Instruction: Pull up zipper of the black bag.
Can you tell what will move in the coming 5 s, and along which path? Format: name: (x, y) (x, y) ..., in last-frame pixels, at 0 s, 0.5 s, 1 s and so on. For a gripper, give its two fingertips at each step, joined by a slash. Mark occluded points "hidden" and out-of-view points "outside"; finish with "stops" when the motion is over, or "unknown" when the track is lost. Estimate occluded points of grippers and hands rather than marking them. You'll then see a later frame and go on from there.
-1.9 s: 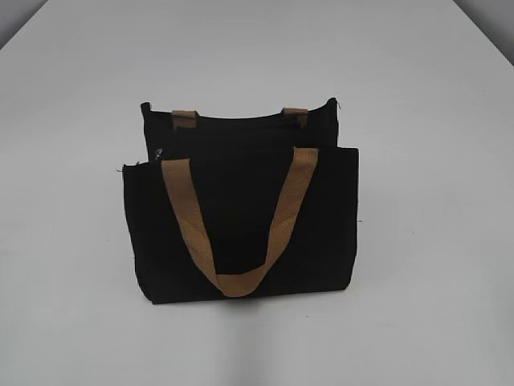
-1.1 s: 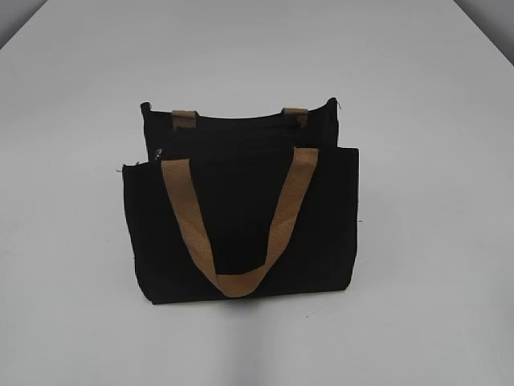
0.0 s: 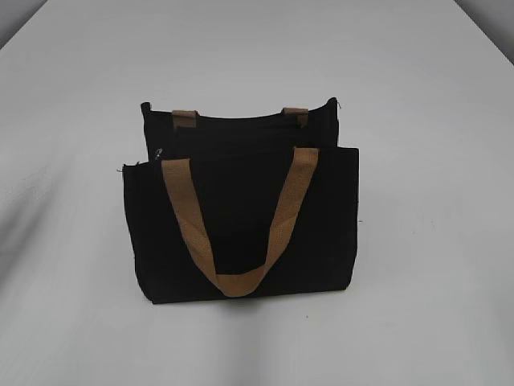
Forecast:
black tote bag with brown handles: (241, 206) (241, 206) (242, 206) (243, 206) (243, 206) (243, 206) (242, 206) (241, 207) (225, 209) (208, 211) (207, 211)
metal zipper pull with ring: (158, 154) (158, 154) (158, 154) (157, 154) (144, 152) (131, 150) (134, 150) (143, 148) (135, 143) (125, 138) (124, 138)
robot's left gripper: outside (63, 216)/(78, 219) (96, 201)/(121, 220) (139, 193)/(162, 212) (159, 197)/(162, 200) (143, 189)/(143, 189) (105, 161)/(105, 161) (82, 130)/(83, 130) (72, 79)/(72, 79) (75, 62)/(75, 62) (76, 62)/(76, 62)
robot's right gripper: outside outside outside outside outside outside (414, 201)/(424, 162) (229, 150)/(238, 117) (153, 140)/(167, 115) (142, 135)/(159, 115) (132, 154)/(148, 133)

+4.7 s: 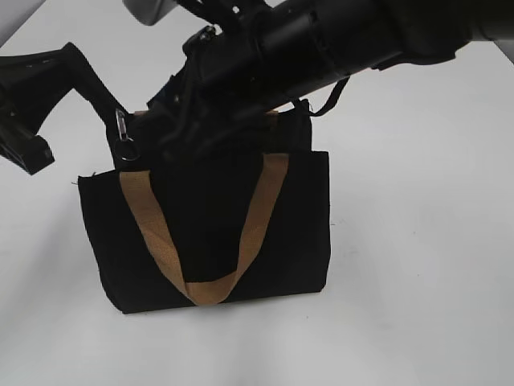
robot's left gripper: (76, 62)/(76, 62) (76, 62)/(76, 62) (77, 62)/(77, 63) (76, 65)/(76, 65) (70, 73)/(70, 73) (70, 69)/(71, 69) (75, 54)/(75, 55) stops
robot's right gripper: (138, 134)/(155, 112) (124, 155)/(140, 133) (125, 156)/(137, 142) (133, 132)/(133, 132) (184, 135)/(184, 135) (179, 139)/(180, 137) (136, 145)/(150, 125) (111, 149)/(126, 128) (117, 141)/(122, 134) (128, 145)/(128, 145) (133, 145)/(146, 126)

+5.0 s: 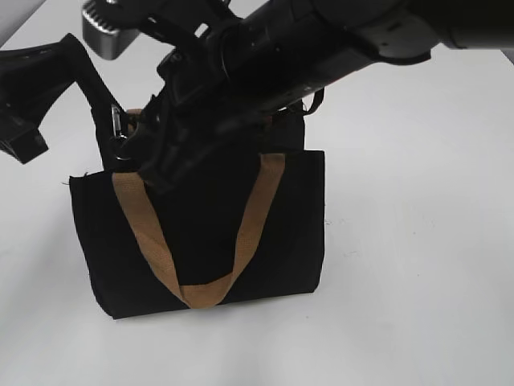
metal zipper pull with ring: (119, 135) (120, 141) (114, 144) (114, 145) (157, 139) (166, 142) (168, 140) (184, 136) (251, 133) (264, 141) (260, 140)
robot's left gripper: (77, 53)/(77, 54) (85, 60)/(85, 60) (86, 59)/(86, 59) (87, 64)/(88, 64) (89, 82)/(89, 82) (93, 128)/(93, 128) (71, 143)/(71, 143) (24, 142)/(24, 142) (23, 144)/(23, 144) (22, 141)/(27, 141) (39, 163)/(68, 164)
robot's right gripper: (133, 147)/(146, 128) (129, 151)/(143, 132) (111, 164)/(125, 143) (120, 154)/(121, 153) (172, 143)/(172, 143) (192, 151)/(192, 151) (189, 138)/(189, 138) (191, 134)/(191, 134) (272, 128)/(272, 128) (315, 123)/(326, 116) (395, 150)/(439, 125)

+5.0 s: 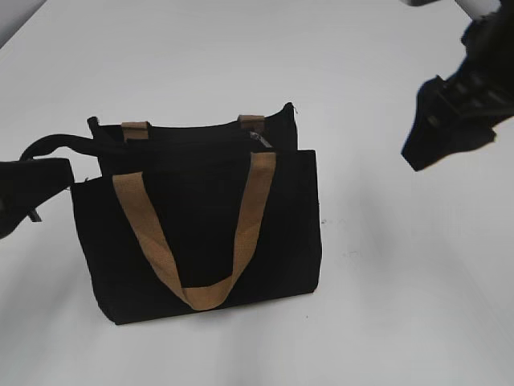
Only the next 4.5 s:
robot's left gripper: (40, 168)/(69, 169) (34, 197)/(64, 198) outside (23, 260)/(47, 263) outside stops
robot's right gripper: (407, 158)/(452, 132) (505, 221)/outside outside outside outside stops

